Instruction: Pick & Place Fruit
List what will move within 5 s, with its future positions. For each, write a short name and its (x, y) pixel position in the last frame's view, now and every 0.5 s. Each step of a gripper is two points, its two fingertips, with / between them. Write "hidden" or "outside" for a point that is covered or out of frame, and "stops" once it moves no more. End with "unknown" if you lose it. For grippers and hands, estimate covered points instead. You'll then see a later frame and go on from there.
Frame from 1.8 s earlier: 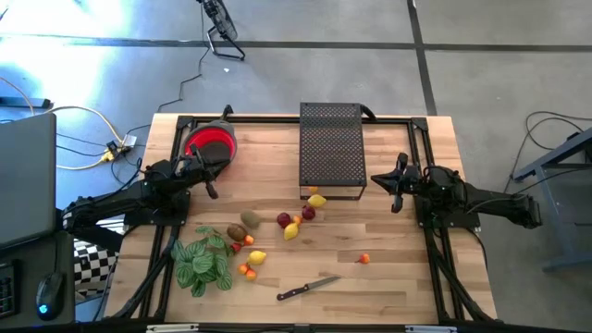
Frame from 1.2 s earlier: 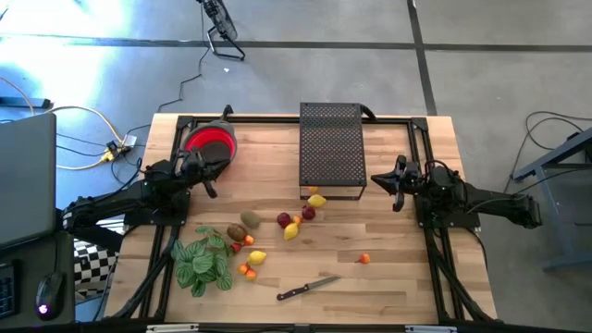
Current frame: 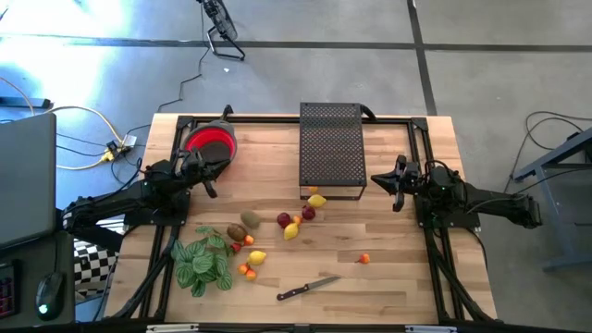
robot's left gripper: (231, 163)/(232, 163) (231, 163)/(232, 163) (231, 163)/(231, 163) (232, 166)/(232, 167) (232, 166)/(232, 166) (232, 166)/(232, 167) (232, 168)/(233, 168) (232, 168)/(233, 168) (233, 172)/(233, 173) (235, 173)/(235, 173) (246, 175)/(246, 175)

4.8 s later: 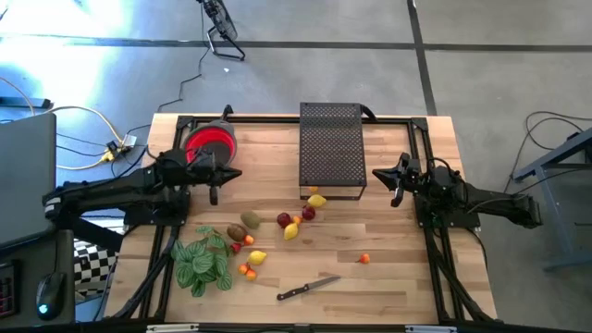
robot's left gripper: (243, 173)/(243, 173) (247, 192)/(247, 192) (245, 203)/(245, 203) (247, 207)/(247, 207) (250, 207)/(250, 207) (253, 209)/(252, 212) (253, 197)/(253, 215) (252, 198)/(253, 218) (249, 204)/(247, 223) (249, 202)/(248, 221) (252, 206)/(250, 224)

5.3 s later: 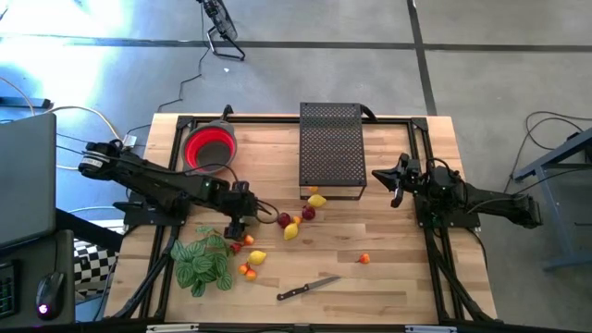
robot's left gripper: (252, 207)/(250, 225) (252, 209)/(249, 227) (254, 210)/(251, 227) (254, 212)/(252, 226) (254, 211)/(253, 226) (257, 206)/(257, 221) (255, 185)/(255, 201) (254, 162)/(257, 179) (229, 126)/(238, 139) (205, 116)/(218, 124) (196, 132)/(209, 139)

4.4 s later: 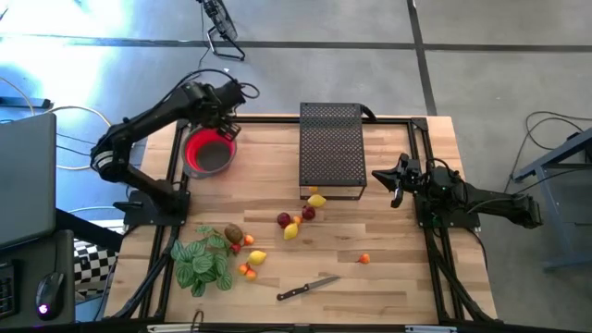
robot's left gripper: (207, 117)/(220, 126) (196, 128)/(210, 135) (205, 142)/(217, 149) (207, 145)/(219, 151) (208, 144)/(221, 150) (207, 142)/(223, 151) (209, 141)/(218, 148) (219, 124)/(225, 129) (240, 138)/(242, 141) (255, 159)/(255, 160) (256, 160)/(257, 161)

